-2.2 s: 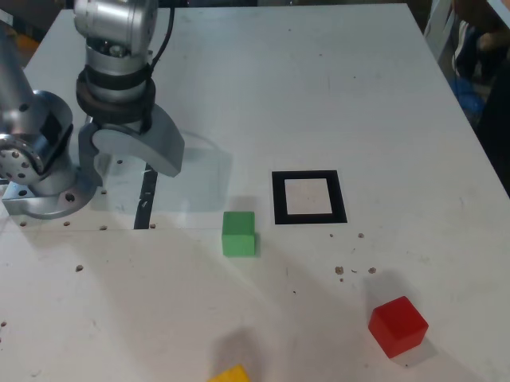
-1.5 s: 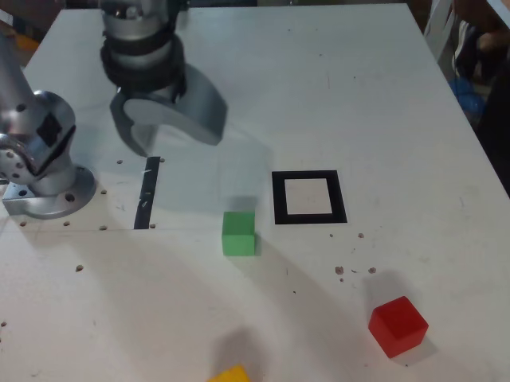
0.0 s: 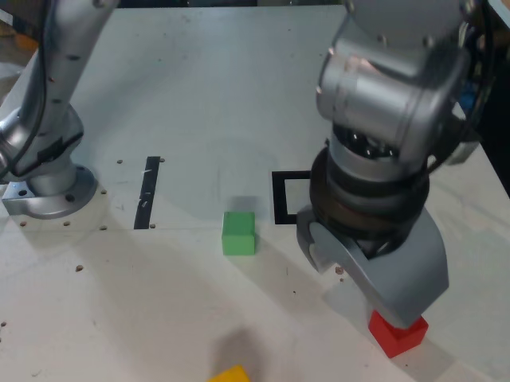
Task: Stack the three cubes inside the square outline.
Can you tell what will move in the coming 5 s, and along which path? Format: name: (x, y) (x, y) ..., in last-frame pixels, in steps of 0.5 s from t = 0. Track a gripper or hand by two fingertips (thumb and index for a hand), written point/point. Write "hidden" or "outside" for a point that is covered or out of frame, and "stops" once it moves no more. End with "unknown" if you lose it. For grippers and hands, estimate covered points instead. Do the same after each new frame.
red cube: (398, 326) (398, 326) hidden hidden (380, 319) (355, 227) (308, 157) (295, 167) (298, 178) (303, 187) (304, 192)
yellow cube: (230, 380) (230, 380) (156, 180) (191, 80) stops
human hand: outside (212, 342)/(241, 374) (114, 219)/(141, 234) outside outside outside outside outside outside outside outside
gripper: (415, 328)/(342, 260) (422, 370)/(355, 301) (424, 379)/(361, 312) (399, 357)/(359, 313) (381, 342)/(361, 321) (363, 251)/(341, 235) (326, 158)/(303, 155) (301, 187)/(279, 186) (307, 196)/(286, 194) (325, 203)/(287, 199) (338, 203)/(272, 190)

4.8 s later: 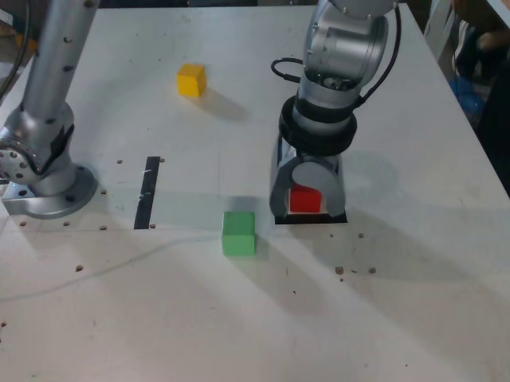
yellow cube: (191, 80) (191, 80) (191, 80) (191, 80) (191, 80) (191, 80) (188, 81) (193, 82) (225, 85) (258, 88) (293, 126)
gripper: (349, 214)/(285, 204) (318, 140)/(248, 129) (258, 52)/(195, 41) (214, 62)/(159, 47) (209, 85)/(162, 67) (209, 91)/(172, 79) (205, 91)/(176, 82) (205, 92)/(184, 86) (222, 71)/(203, 66) (271, 98)/(249, 94) (304, 136)/(280, 132)

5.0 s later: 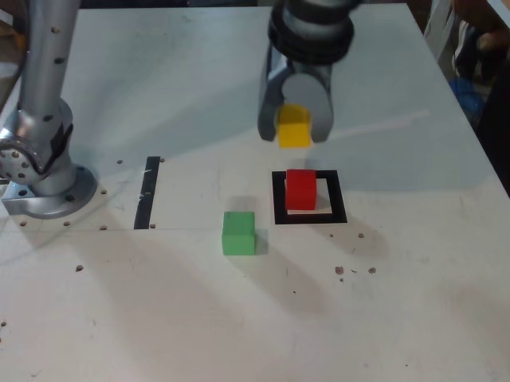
yellow cube: (293, 126) (294, 150) (298, 157) (301, 163) (302, 166) stops
gripper: (304, 136)/(280, 132) (302, 161)/(279, 155) (309, 173)/(285, 167) (310, 174)/(286, 167) (311, 178)/(286, 171) (333, 185)/(287, 172) (348, 181)/(281, 162) (269, 165)/(196, 141) (271, 233)/(194, 214) (273, 251)/(204, 234) (234, 241)/(204, 234)

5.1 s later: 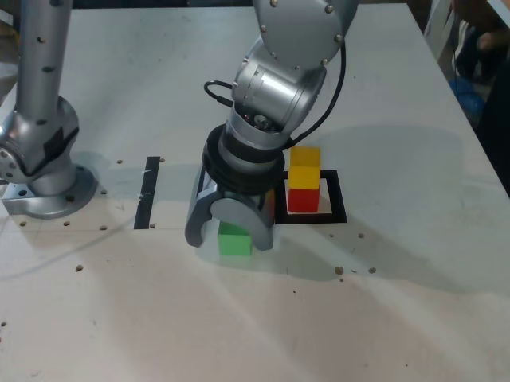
green cube: (235, 233) (224, 231) (222, 231) (216, 150) (266, 117) (298, 127) (302, 138) (303, 143) stops
gripper: (233, 241)/(205, 234) (222, 226)/(207, 223) (219, 221)/(212, 220) (209, 144)/(201, 143) (285, 96)/(277, 95) (297, 125)/(289, 124) (303, 133)/(291, 130) (323, 139)/(293, 132) (355, 154)/(285, 135) (325, 114)/(246, 97) (233, 129)/(156, 117)

